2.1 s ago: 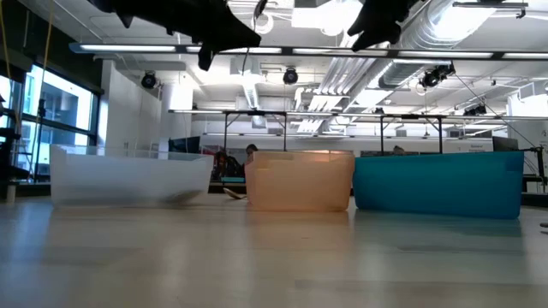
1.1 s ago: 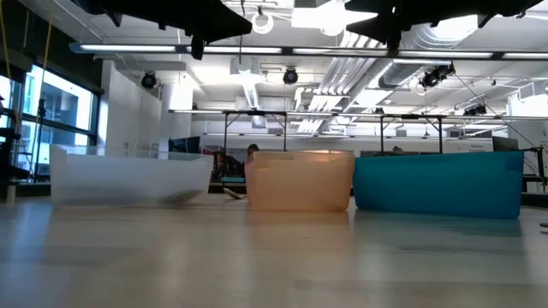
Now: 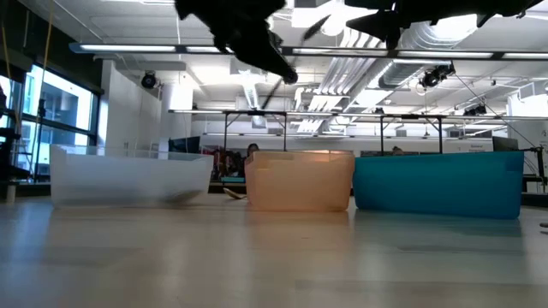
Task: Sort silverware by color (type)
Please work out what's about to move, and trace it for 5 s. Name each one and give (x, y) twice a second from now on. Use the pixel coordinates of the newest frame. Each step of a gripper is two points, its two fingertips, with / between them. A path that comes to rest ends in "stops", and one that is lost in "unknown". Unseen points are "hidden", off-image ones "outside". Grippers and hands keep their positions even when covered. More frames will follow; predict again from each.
translucent white bin: (130, 176) (130, 176) (130, 176) (134, 175) (140, 173) (146, 172) (146, 175) stops
translucent orange bin: (300, 181) (300, 181) (298, 181) (296, 179) (296, 175) (295, 173) (291, 173) (286, 176) stops
metal spoon: (294, 60) (304, 118) (291, 166) (287, 183) (289, 185) (289, 186) (285, 188) (288, 194) (293, 201) stops
robot's left gripper: (291, 74)/(291, 74) (296, 135)/(296, 135) (285, 176)/(285, 176) (281, 193)/(280, 194) (283, 192)/(279, 194) (280, 192)/(274, 195) (281, 192)/(271, 196) (278, 185)/(268, 189) (282, 163)/(272, 166) (248, 117)/(248, 117) (220, 84)/(220, 84)
robot's right gripper: (345, 4)/(345, 23) (345, 8)/(345, 27) (345, 17)/(346, 35) (345, 17)/(347, 36) (345, 17)/(347, 36) (345, 17)/(347, 36) (345, 17)/(347, 36) (345, 17)/(347, 36) (345, 17)/(347, 36) (345, 17)/(347, 36) (341, 14)/(344, 36)

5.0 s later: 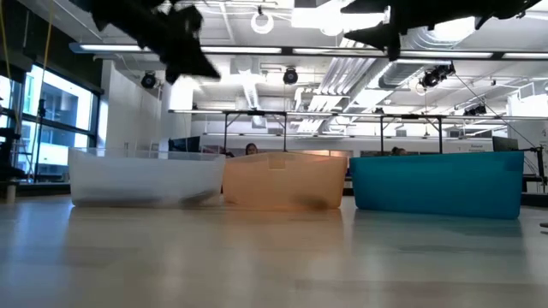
robot's left gripper: (220, 84)/(220, 84) outside stops
robot's right gripper: (341, 14)/(344, 36) outside/(335, 13) outside/(335, 15) (370, 18)/(367, 57) outside outside outside outside outside outside (455, 4)/(455, 4)

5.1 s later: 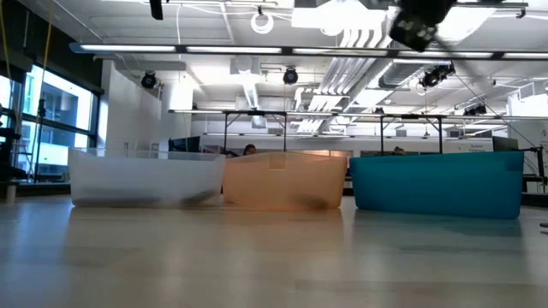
teal bin: (438, 184) (438, 184) (438, 184) (438, 184) (438, 184) (438, 184) (438, 184) (438, 184) (438, 184) (438, 184) (449, 184)
dark grey utensil: (449, 53) (324, 27) (305, 10) (299, 13) (306, 19) (321, 27) (337, 36) (358, 66) (383, 111) (408, 157) hidden
robot's left gripper: outside outside outside outside outside outside outside outside outside outside (222, 4)/(222, 4)
robot's right gripper: (410, 17)/(410, 17) (320, 10)/(320, 10) outside outside outside outside (301, 5)/(301, 5) (386, 74)/(386, 74) (404, 114)/(404, 114) (415, 157)/(415, 157) (429, 188)/(429, 188)

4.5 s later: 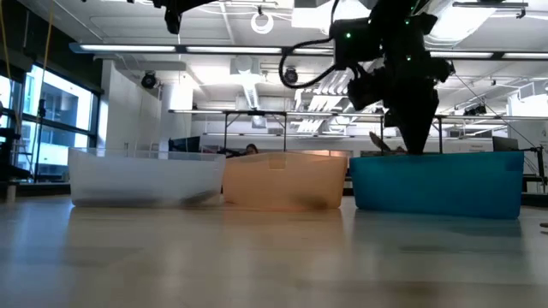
teal bin: (438, 184) (449, 184) stops
robot's right gripper: (415, 157)/(415, 157) (429, 188)/(429, 188) (423, 199)/(422, 199) (424, 203)/(424, 204) (430, 195)/(428, 196) (427, 150)/(425, 154) (361, 33)/(361, 45) outside/(319, 6) outside/(315, 8) (315, 0)/(315, 3) outside

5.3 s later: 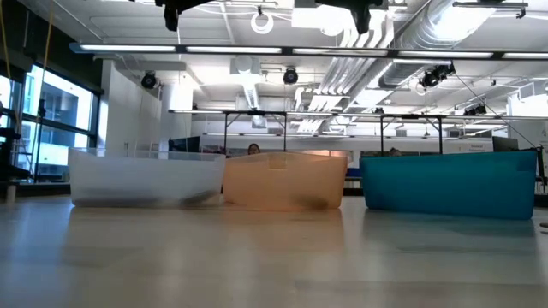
robot's left gripper: outside outside outside outside outside (222, 0)/outside (222, 1)/(222, 1) (222, 5)/(222, 5) (221, 9)/(221, 9) stops
robot's right gripper: outside (304, 99)/(304, 99) (317, 173)/(317, 173) (304, 180)/(304, 180) (299, 190)/(299, 190) (301, 191)/(301, 191) (300, 198)/(300, 198) (310, 205)/(310, 205) (321, 209)/(322, 209) (340, 210)/(340, 210) (364, 208)/(364, 208)

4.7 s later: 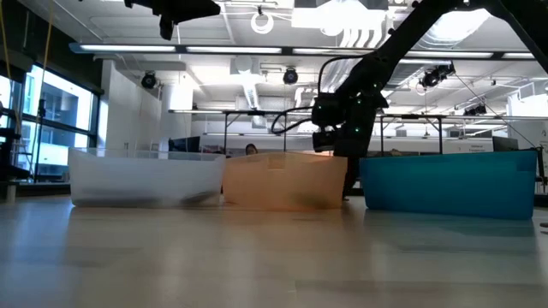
robot's right gripper: (350, 209)/(350, 209) (373, 208)/(373, 208) (411, 205)/(411, 205) (406, 201)/(406, 201) (406, 200)/(405, 200) (407, 200)/(406, 199) (404, 171)/(403, 172) (365, 131)/(368, 134) (345, 160)/(348, 162) (351, 182)/(355, 183) (346, 183)/(349, 184)

